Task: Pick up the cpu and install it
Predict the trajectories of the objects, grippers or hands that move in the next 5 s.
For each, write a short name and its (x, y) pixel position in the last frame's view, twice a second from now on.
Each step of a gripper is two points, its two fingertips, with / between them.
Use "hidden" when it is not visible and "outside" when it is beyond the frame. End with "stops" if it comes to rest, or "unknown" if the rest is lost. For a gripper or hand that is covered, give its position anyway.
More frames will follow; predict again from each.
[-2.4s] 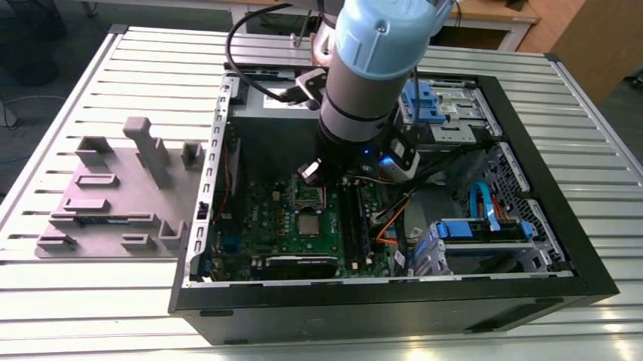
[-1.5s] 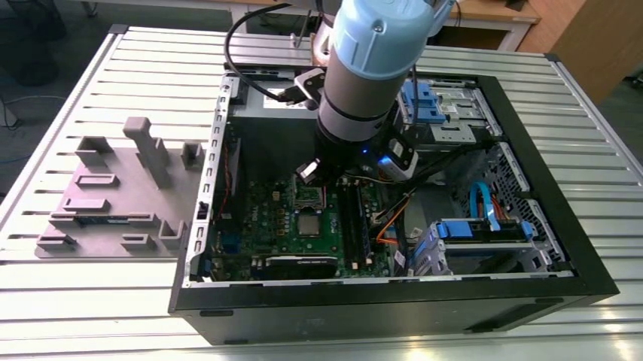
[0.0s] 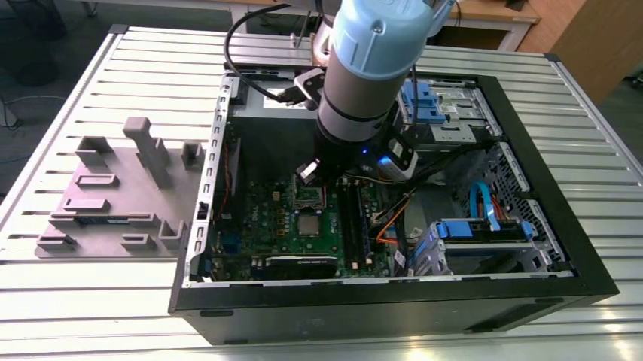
metal CPU socket load plate: (309, 195) (309, 195) (309, 195) (309, 196) (309, 197) (309, 198) (309, 200) (309, 202) (309, 205) stops
gripper: (331, 187)/(331, 187) (332, 184)/(332, 184) (332, 183)/(332, 183) (333, 185)/(332, 185) (333, 188)/(333, 188) (333, 191)/(333, 191) (334, 194)/(334, 194) (334, 198)/(334, 198) (335, 201)/(335, 201) stops

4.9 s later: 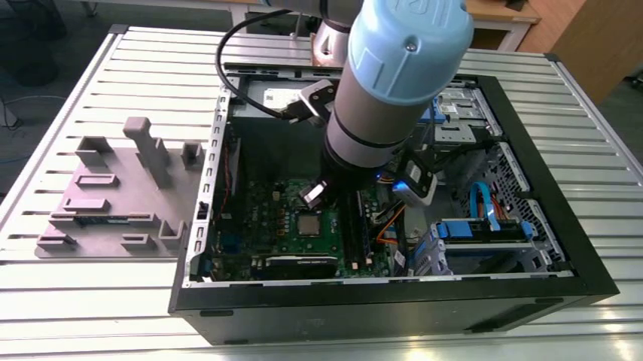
metal CPU socket load plate: (308, 209) (308, 211) (308, 218) (308, 227) stops

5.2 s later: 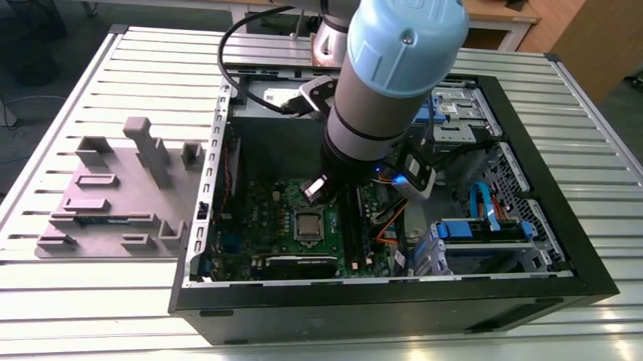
gripper: (338, 201)/(337, 201) (335, 204)/(335, 204) (329, 206)/(329, 206) (318, 210)/(318, 211) (315, 214)/(315, 214) (315, 214)/(315, 214) (315, 214)/(315, 214) (315, 212)/(315, 212) (316, 204)/(315, 205) stops

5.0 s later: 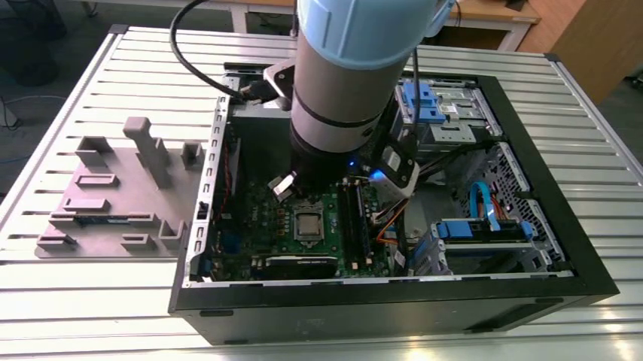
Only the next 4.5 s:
gripper: (316, 201)/(316, 201) (316, 196)/(316, 196) (317, 194)/(317, 195) (320, 192)/(320, 192) (325, 189)/(325, 190) (330, 187)/(330, 187) (336, 184)/(335, 184) (339, 179)/(339, 179) stops

